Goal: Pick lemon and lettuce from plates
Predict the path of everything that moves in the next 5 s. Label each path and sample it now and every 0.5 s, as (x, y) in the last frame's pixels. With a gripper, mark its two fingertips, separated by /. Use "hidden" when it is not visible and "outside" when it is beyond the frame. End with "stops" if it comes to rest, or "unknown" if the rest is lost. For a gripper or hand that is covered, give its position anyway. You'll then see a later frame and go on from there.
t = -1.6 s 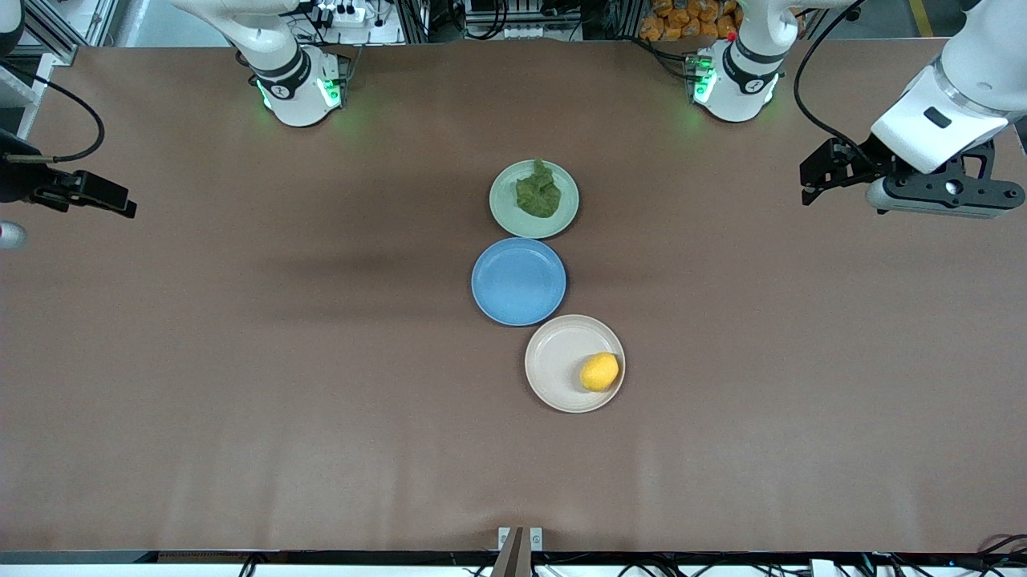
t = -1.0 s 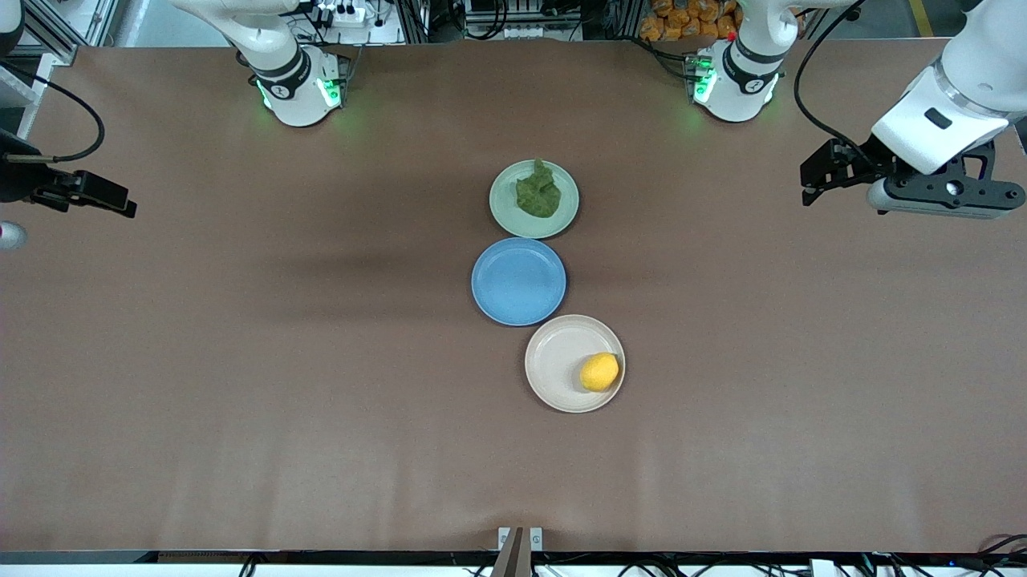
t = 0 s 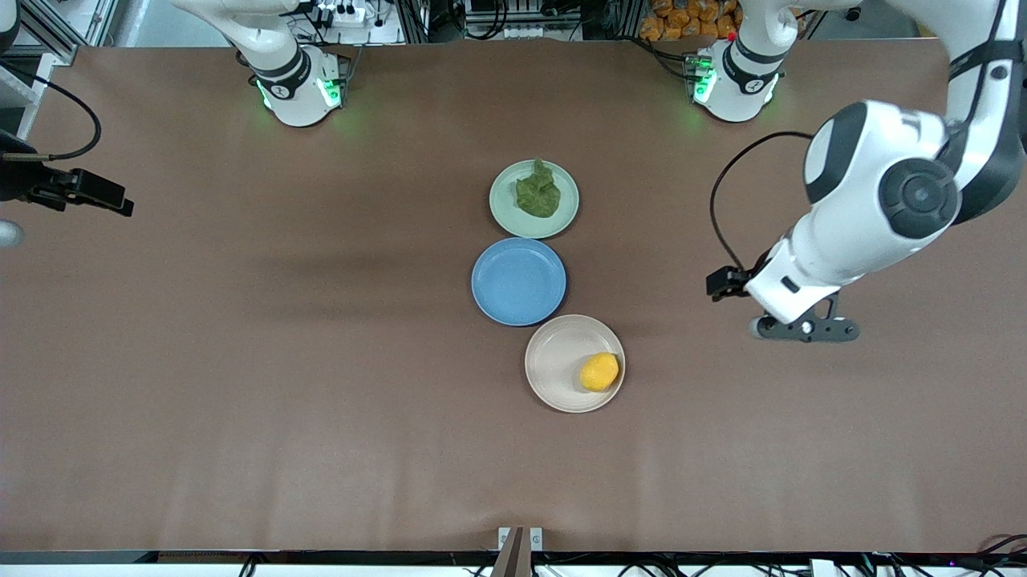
robot's left gripper: (715, 297)/(770, 299) (678, 324)/(731, 329) (626, 343)/(676, 353) (574, 356)/(619, 372) (572, 363)/(614, 380) (571, 364)/(612, 381) (576, 369)/(604, 380) (576, 370)/(605, 381) (582, 370)/(612, 379) (605, 361)/(636, 368) (631, 340)/(661, 346)
robot's right gripper: (67, 205)/(129, 210) (68, 204)/(129, 209) (111, 185)/(170, 185) (147, 181)/(206, 177) (198, 171)/(258, 171) (250, 167)/(310, 167) (313, 167)/(371, 169) (368, 168)/(422, 174) (424, 179)/(474, 186) (474, 187)/(519, 193) (495, 187)/(537, 193)

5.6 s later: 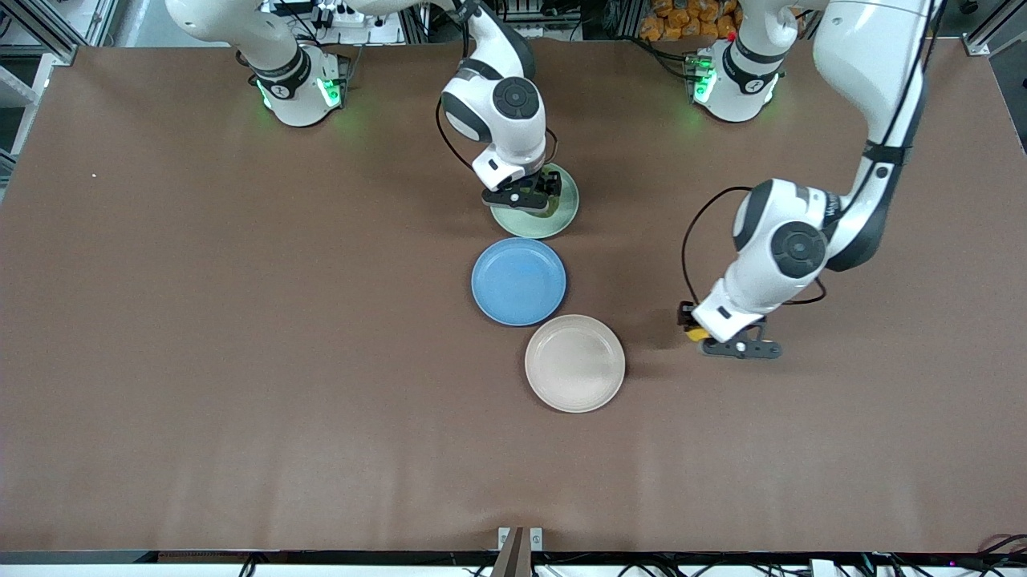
yellow lemon: (701, 325) (733, 324) (753, 323) stops
green lettuce leaf: (538, 191) (538, 191) (538, 191) (537, 191) (534, 191) (533, 187) hidden hidden (396, 151) (315, 156) (246, 168)
robot's left gripper: (688, 327)/(719, 329) (735, 332)/(765, 331) (740, 329)/(770, 328) (726, 327)/(769, 328) (687, 321)/(731, 322) (713, 305)/(757, 301) (726, 297)/(771, 292) (748, 301)/(793, 295) (765, 274)/(816, 268) (797, 270)/(853, 265) (811, 249)/(871, 247)
robot's right gripper: (505, 194)/(545, 199) (507, 201)/(545, 205) (512, 202)/(548, 207) (528, 206)/(544, 208) (533, 207)/(533, 207) (522, 207)/(523, 208) (502, 201)/(503, 201) (464, 186)/(465, 186) (400, 177)/(401, 177) (307, 175)/(308, 175) (218, 179)/(219, 179)

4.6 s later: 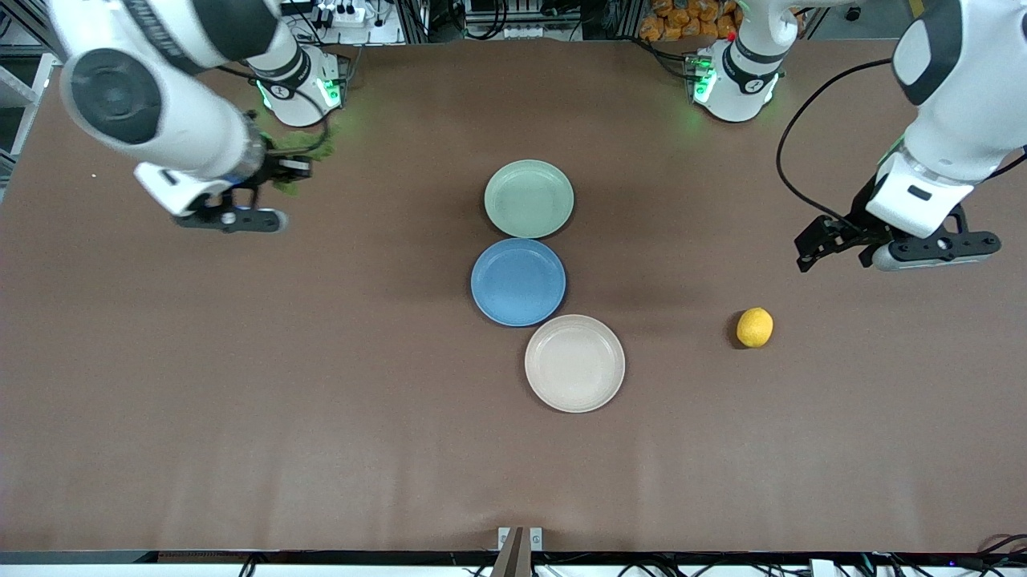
green lettuce leaf: (294, 157) (235, 171) (189, 194) (191, 235) (215, 255) (239, 272) (255, 289) stops
robot's left gripper: (803, 267)/(860, 262) (817, 243)/(879, 242) (844, 216)/(912, 219) (843, 204)/(912, 206) (844, 204)/(913, 206) (840, 204)/(909, 207) (827, 211)/(894, 215) (820, 213)/(887, 217) stops
robot's right gripper: (284, 175)/(285, 175) (210, 180)/(212, 180) (164, 209)/(165, 209) (185, 253)/(186, 253) (210, 275)/(211, 275) (209, 273)/(219, 274) (178, 278)/(222, 280) (154, 274)/(204, 276) (125, 261)/(179, 263) (106, 242)/(163, 244) (89, 210)/(149, 211)

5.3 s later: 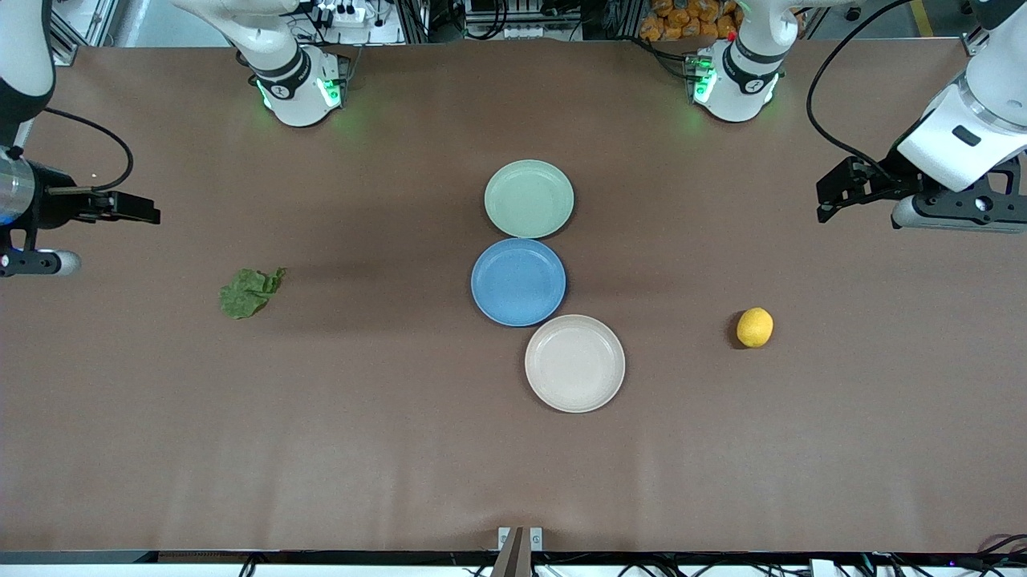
robot's right gripper: (96, 216)/(155, 216) (103, 203)/(162, 204) (97, 183)/(159, 182) (85, 181)/(146, 179) (74, 204)/(135, 203) (72, 204)/(133, 203) (72, 203)/(132, 203) (72, 203)/(132, 202) (67, 203)/(127, 203) (74, 203)/(134, 203) (78, 202)/(138, 200)

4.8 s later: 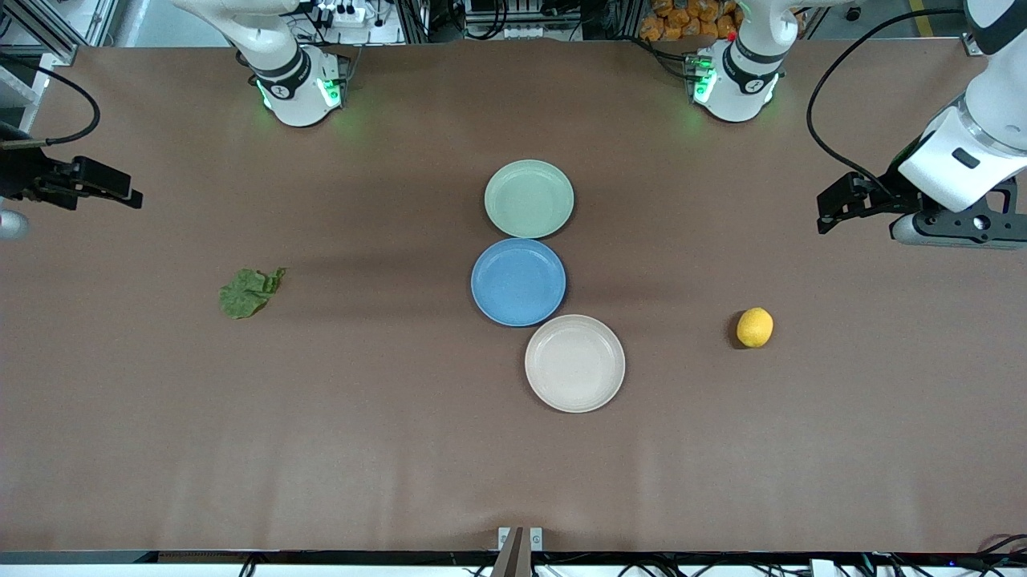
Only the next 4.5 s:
robot's right gripper: (78, 203)/(138, 202) (76, 201)/(136, 201) (75, 201)/(135, 201) (75, 201)/(134, 201) (75, 201)/(134, 201) (74, 202)/(134, 201) (67, 207)/(125, 215) (65, 206)/(122, 220) (49, 208)/(111, 221) (50, 209)/(112, 221)

